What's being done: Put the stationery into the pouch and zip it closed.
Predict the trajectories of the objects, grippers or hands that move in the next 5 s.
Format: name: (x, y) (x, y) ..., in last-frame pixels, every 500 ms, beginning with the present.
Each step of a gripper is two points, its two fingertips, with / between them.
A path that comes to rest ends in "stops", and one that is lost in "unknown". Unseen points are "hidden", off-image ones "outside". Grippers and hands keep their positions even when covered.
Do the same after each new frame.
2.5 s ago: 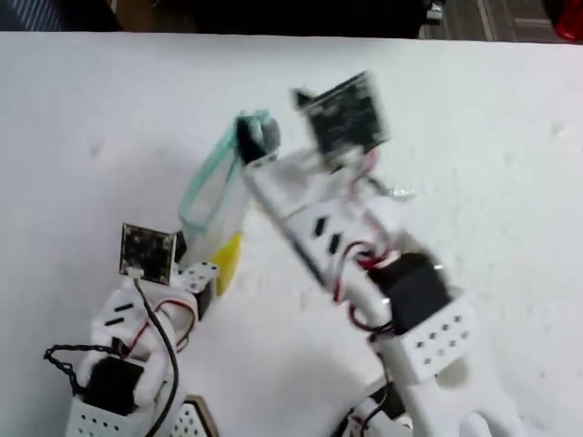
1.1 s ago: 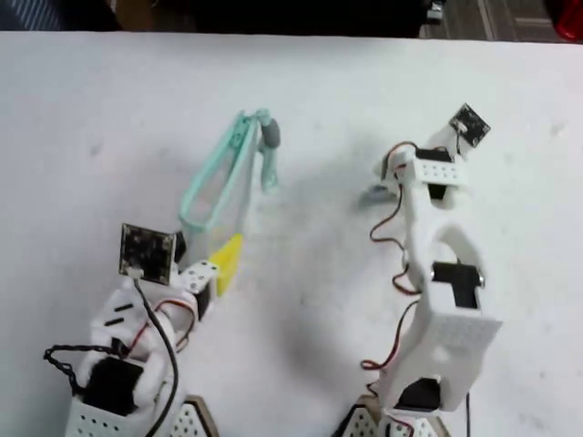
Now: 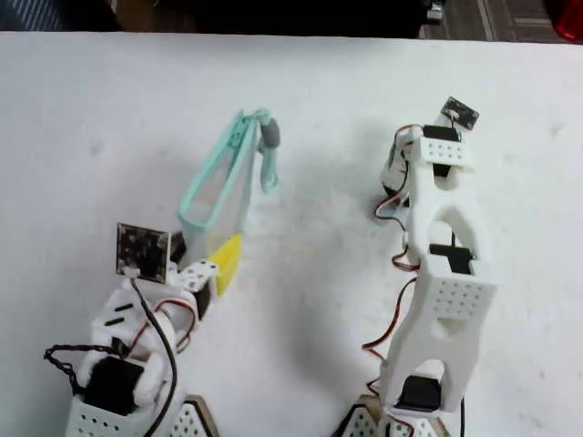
clear pouch with teal zipper: (220, 187) (220, 187) (220, 187) (220, 187) (220, 187) (215, 185) (218, 186) (221, 187) (224, 187) (226, 188) (233, 191)
small light blue eraser: (394, 202) (357, 189) (341, 151) (317, 141) (203, 169) (190, 170) (194, 166) hidden hidden hidden hidden
right gripper: (390, 200)/(407, 189) (346, 185)/(366, 178) (325, 142)/(349, 133) (293, 133)/(319, 121) (179, 162)/(200, 140) (167, 165)/(187, 144) (186, 174)/(223, 134) (187, 166)/(231, 126) (183, 153)/(229, 117) (178, 141)/(228, 109) (201, 162)/(247, 130)

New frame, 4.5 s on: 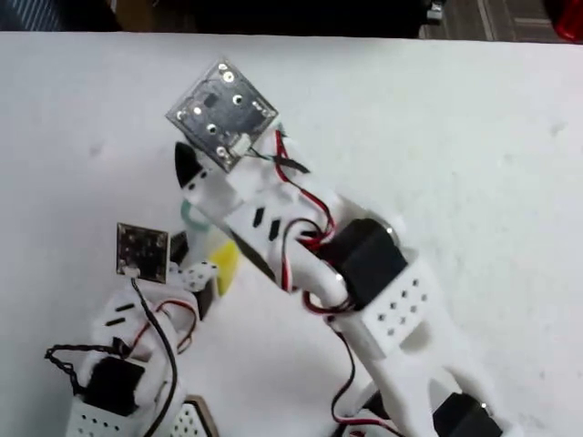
clear pouch with teal zipper: (226, 188) (233, 191) (238, 193) stops
right gripper: (178, 141)/(228, 109) (201, 162)/(247, 130) (213, 173)/(258, 142) (205, 164)/(252, 136) (196, 163)/(230, 141) (197, 166)/(222, 147) (201, 170)/(225, 151) (203, 175)/(233, 150) (220, 167)/(267, 134) (228, 154)/(284, 126) (222, 172)/(275, 150)

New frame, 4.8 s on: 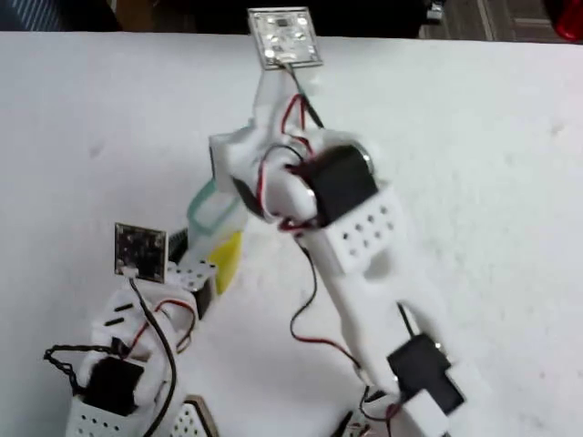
clear pouch with teal zipper: (239, 192) (239, 190) (244, 173) (271, 123) (310, 229) (299, 241) (294, 222) (289, 206) (281, 200) (273, 208) (296, 202)
left gripper: (189, 228)/(241, 231) (190, 227)/(243, 232) (193, 226)/(247, 235) (190, 228)/(247, 239) (151, 217)/(208, 212) (198, 224)/(253, 238) (203, 227)/(255, 253) (187, 223)/(241, 247) (186, 216)/(238, 248) (191, 214)/(241, 248) (119, 201)/(179, 204)
right gripper: (223, 168)/(278, 146) (223, 174)/(267, 157) (236, 167)/(254, 158) (266, 137)/(273, 122) (296, 248)/(301, 231) (263, 275)/(269, 259) (267, 226)/(271, 212) (265, 202)/(270, 191) (249, 207)/(253, 196) (237, 197)/(241, 186) (271, 178)/(277, 167)

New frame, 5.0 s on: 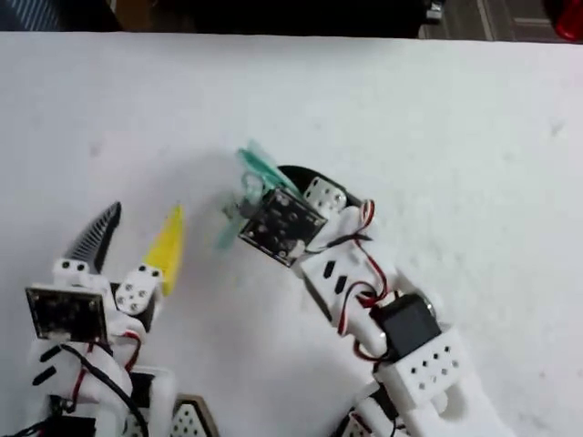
clear pouch with teal zipper: (296, 202) (284, 217) (280, 241) (278, 260) (268, 240) (266, 216) (253, 194) (241, 181) (240, 180) (239, 180) (244, 182)
left gripper: (119, 201)/(179, 204) (136, 191)/(209, 214) (177, 206)/(234, 255) (212, 224)/(250, 281) (234, 240)/(254, 279) (247, 233)/(259, 252) (231, 215)/(248, 221) (216, 209)/(237, 208) stops
right gripper: (271, 178)/(277, 167) (261, 202)/(269, 189) (248, 252)/(254, 236) (236, 281)/(240, 265) (230, 280)/(232, 267) (241, 259)/(242, 224) (269, 207)/(281, 156) (266, 201)/(288, 152) (238, 238)/(264, 193) (228, 208)/(239, 197) (227, 202)/(233, 192)

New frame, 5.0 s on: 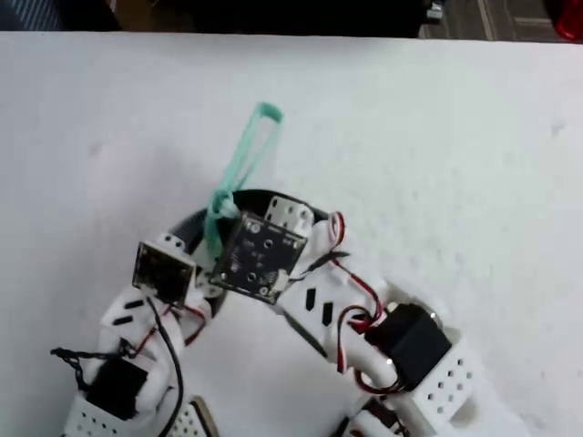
clear pouch with teal zipper: (244, 182) (247, 191) (249, 193) (248, 191) (243, 188) (250, 191) (255, 193) (253, 191) (251, 188) (239, 188) (230, 162)
left gripper: (216, 206)/(234, 208) (215, 209)/(232, 210) (216, 213)/(236, 213) (219, 211)/(238, 213) (219, 208)/(237, 210) (221, 210)/(240, 213) (222, 214)/(241, 217) (222, 214)/(241, 217) (223, 216)/(243, 219) (225, 222)/(251, 230) (218, 246)/(263, 274)
right gripper: (227, 202)/(233, 192) (236, 178)/(246, 165) (249, 133)/(259, 122) (282, 102)/(291, 92) (273, 90)/(282, 82) (292, 96)/(304, 86) (363, 123)/(406, 105) (261, 145)/(314, 122) (247, 165)/(289, 148) (250, 166)/(266, 159) (239, 121)/(255, 114)

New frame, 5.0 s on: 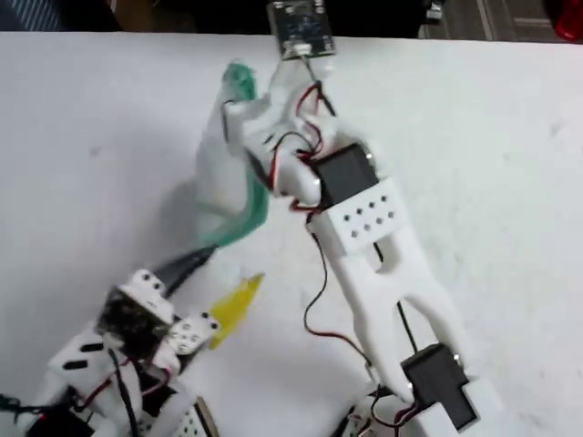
clear pouch with teal zipper: (230, 162) (293, 173) (292, 188) (292, 206) stops
left gripper: (218, 246)/(263, 274) (140, 208)/(193, 211) (146, 195)/(195, 194) (148, 189)/(196, 187) (148, 189)/(196, 187) (111, 196)/(125, 198) (100, 223)/(112, 225) (98, 254)/(117, 256) (116, 261)/(152, 264) (150, 248)/(180, 253) (168, 275)/(195, 283)
right gripper: (239, 121)/(255, 114) (328, 121)/(344, 115) (342, 143)/(356, 142) (346, 182)/(366, 177) (345, 194)/(378, 184) (363, 163)/(383, 158) (391, 202)/(404, 199) (420, 261)/(429, 259) (409, 270)/(418, 269) (375, 264)/(384, 264) (365, 267)/(374, 267)

